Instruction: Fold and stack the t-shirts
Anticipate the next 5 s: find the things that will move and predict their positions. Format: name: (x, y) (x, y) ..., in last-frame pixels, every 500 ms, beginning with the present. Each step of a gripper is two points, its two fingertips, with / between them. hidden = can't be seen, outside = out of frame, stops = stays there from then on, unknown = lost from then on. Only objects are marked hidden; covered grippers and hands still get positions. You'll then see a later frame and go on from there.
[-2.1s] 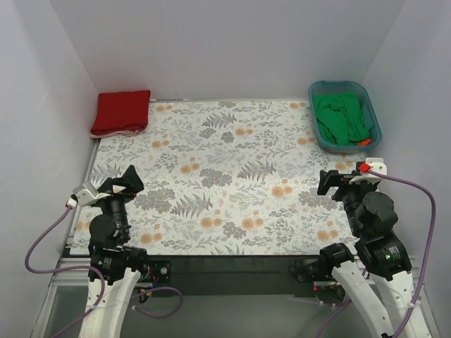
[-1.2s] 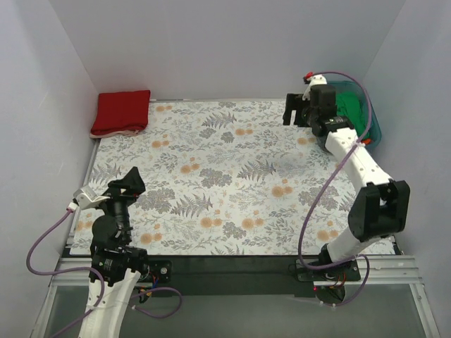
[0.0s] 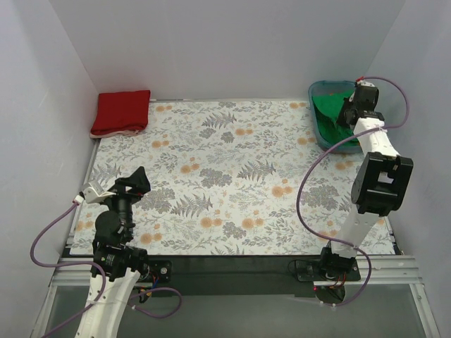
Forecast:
green t-shirt: (340, 116) (326, 111) (235, 135) (193, 168) (233, 160) (231, 164) (230, 165) (230, 165) (233, 166) (229, 172) (230, 180)
robot's left gripper: (123, 177)/(141, 166) (126, 176)/(144, 166) (128, 175)/(146, 166) (130, 174)/(149, 166) (163, 188)/(181, 179) (182, 203)/(200, 197) (193, 199)/(207, 197) (199, 197)/(207, 197) (162, 167)/(164, 167) (132, 157)/(134, 156) (152, 165)/(153, 165)
robot's right gripper: (340, 121)/(340, 121) (303, 78)/(303, 78) (230, 72)/(230, 72) (204, 149)/(204, 149) (257, 123)/(257, 123) (262, 146)/(262, 146) (263, 150)/(263, 150) (264, 153)/(264, 153) (291, 141)/(291, 141) (298, 133)/(305, 133) (281, 141)/(293, 140)

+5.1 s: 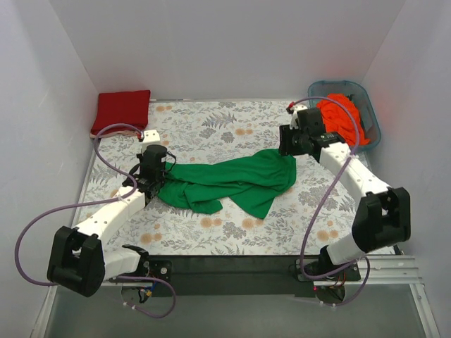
robot's right gripper: (279, 151)/(290, 150) (274, 185)/(285, 182) (278, 185)/(284, 183) (281, 179)/(281, 179) (273, 115)/(282, 114) (276, 150)/(286, 150) (271, 153)/(278, 156) (268, 153)/(274, 155) (269, 149)/(275, 152) (274, 143)/(280, 146) (270, 149)/(275, 151)

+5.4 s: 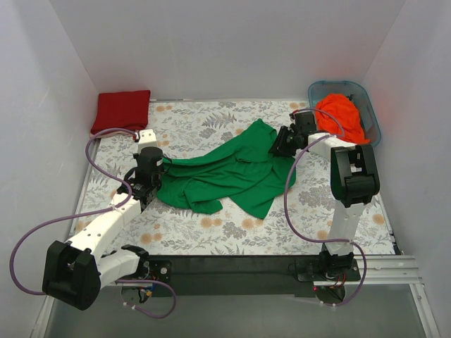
robot's left gripper: (151, 161)/(153, 160) (151, 162)/(153, 161) (148, 168)/(153, 167) (145, 176)/(163, 173) (149, 172)/(166, 170) (141, 149)/(157, 146) (157, 165)/(164, 162) (163, 192)/(165, 191) (153, 183)/(165, 175) (144, 172)/(160, 170) (153, 170)/(165, 173)
robot's right gripper: (269, 152)/(274, 154) (273, 154)/(273, 154) (282, 124)/(282, 124) (289, 125)/(289, 125) (288, 125)/(288, 125) (287, 127)/(287, 127) (284, 129)/(284, 129) (284, 134)/(284, 134) (285, 135)/(285, 135) (282, 136)/(282, 136) (281, 135)/(281, 135)

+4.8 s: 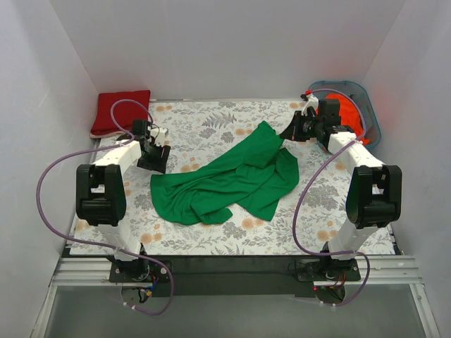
green t-shirt: (229, 180) (229, 180) (229, 180) (225, 177) (221, 161) (217, 144) (218, 155) (220, 177) (215, 174) (214, 174) (214, 178)
robot's left gripper: (153, 169)/(165, 172) (154, 172)/(165, 177) (157, 175)/(161, 177) (148, 167)/(150, 167) (122, 99)/(123, 99) (78, 104)/(80, 104) (71, 94)/(73, 94) (142, 130)/(144, 130) (146, 137)/(148, 137) (143, 130)/(144, 131) (140, 133)/(141, 134)
robot's right gripper: (281, 135)/(281, 135) (281, 135)/(281, 135) (281, 135)/(281, 135) (288, 121)/(288, 121) (313, 69)/(313, 69) (364, 70)/(364, 70) (389, 37)/(389, 37) (305, 97)/(305, 97) (287, 108)/(287, 108) (289, 113)/(289, 113) (288, 132)/(288, 132)

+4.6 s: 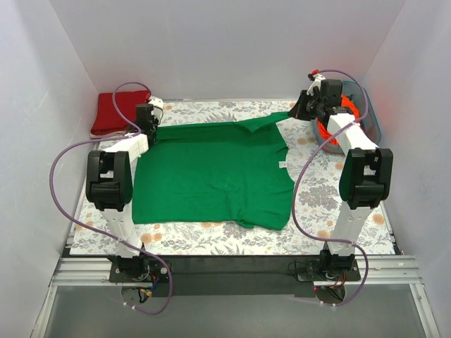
green t-shirt: (214, 175) (214, 179) (212, 181) (211, 182) (209, 184) (210, 184) (210, 184) (214, 185) (218, 187) stops
robot's left gripper: (142, 130)/(143, 131) (140, 133)/(142, 134) (141, 144)/(142, 145) (138, 134)/(139, 135) (126, 146)/(134, 148) (115, 152)/(131, 144) (143, 196)/(153, 184) (152, 204)/(159, 190) (141, 179)/(150, 162) (143, 163)/(145, 148) (146, 159)/(148, 145)
robot's right gripper: (290, 113)/(290, 113) (288, 135)/(288, 135) (288, 158)/(288, 158) (284, 166)/(284, 166) (278, 166)/(288, 170) (267, 153)/(274, 155) (261, 171)/(268, 172) (287, 173)/(295, 176) (251, 150)/(258, 147) (223, 160)/(228, 155) (224, 162)/(229, 157)

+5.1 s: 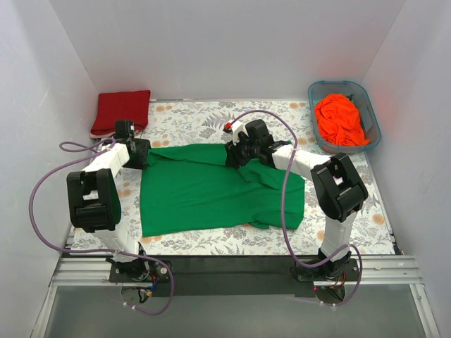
robot's left gripper: (147, 164)/(149, 150) (149, 162)/(151, 151) (149, 160)/(150, 153) (148, 156)/(148, 154) (152, 160)/(152, 158) (150, 165)/(151, 164) (148, 164)/(149, 162) (147, 162)/(149, 160) (146, 160)/(148, 158) (145, 172)/(153, 163) (146, 172)/(152, 158)
robot's right gripper: (225, 163)/(230, 158) (226, 165)/(231, 160) (224, 166)/(229, 161) (224, 166)/(229, 161) (227, 165)/(231, 160) (235, 173)/(239, 167) (245, 171)/(245, 171) (248, 172)/(248, 172) (250, 171)/(250, 171) (254, 175)/(254, 175) (255, 177)/(255, 177)

